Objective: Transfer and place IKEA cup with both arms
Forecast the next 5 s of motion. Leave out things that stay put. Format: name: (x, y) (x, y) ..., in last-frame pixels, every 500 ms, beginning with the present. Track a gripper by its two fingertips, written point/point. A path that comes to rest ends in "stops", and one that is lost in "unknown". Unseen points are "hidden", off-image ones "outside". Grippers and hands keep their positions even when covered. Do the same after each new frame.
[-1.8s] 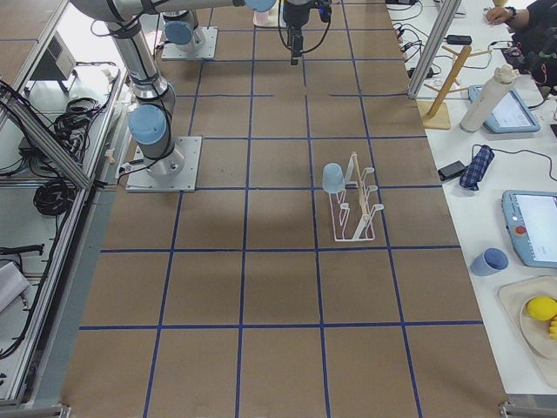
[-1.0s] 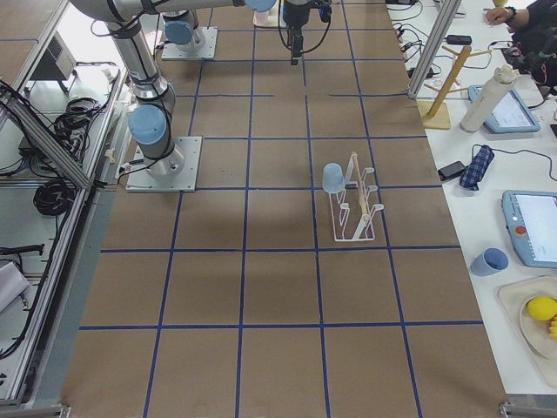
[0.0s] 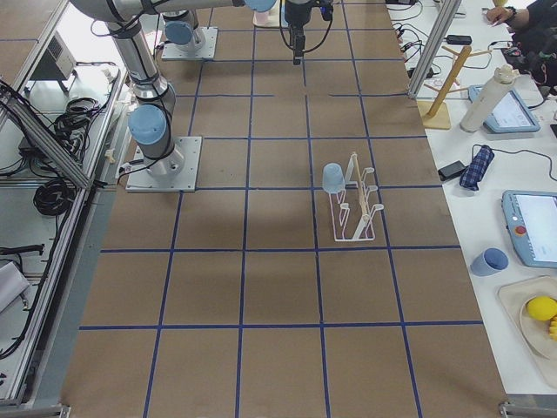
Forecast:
light blue cup: (332, 178) (332, 178) (332, 178) (332, 178) (332, 178) (332, 178) (332, 177) (331, 171) (331, 166) (329, 157) (319, 124)
robot's right gripper: (293, 48)/(297, 65) (299, 55)/(300, 73) (307, 73)/(313, 92) (321, 105)/(331, 125) (331, 138)/(340, 158) (329, 154)/(338, 174) (331, 162)/(340, 181) (333, 166)/(339, 183) (334, 166)/(340, 179) (329, 148)/(336, 162) (320, 117)/(327, 131)

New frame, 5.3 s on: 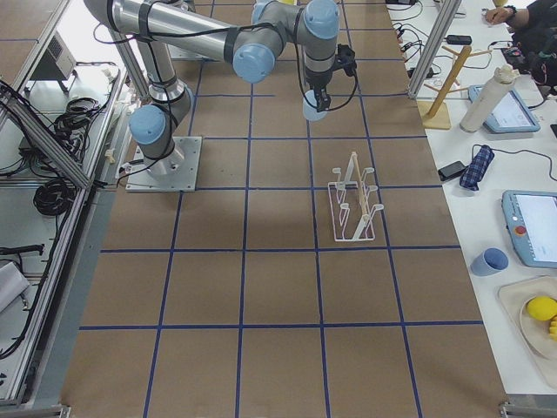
robot's left gripper: outside outside outside outside outside outside (291, 5)/outside (292, 3)/outside (291, 4)/outside (294, 1)/outside outside
robot's right gripper: (314, 94)/(320, 110) (310, 48)/(313, 67) (318, 6)/(318, 27) outside/(312, 4) outside stops

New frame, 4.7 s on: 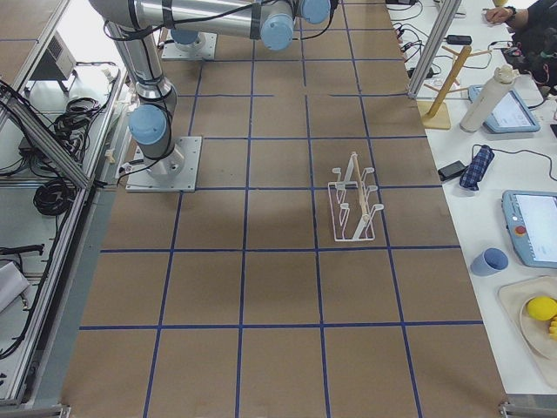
robot's left gripper: outside outside outside outside (297, 3)/(298, 2) (292, 9)/(292, 9) outside outside outside outside outside
robot's right gripper: outside outside outside outside/(312, 6) outside/(312, 28) (304, 40)/(303, 63) (305, 52)/(307, 69) (314, 51)/(317, 68) (308, 58)/(311, 73) stops

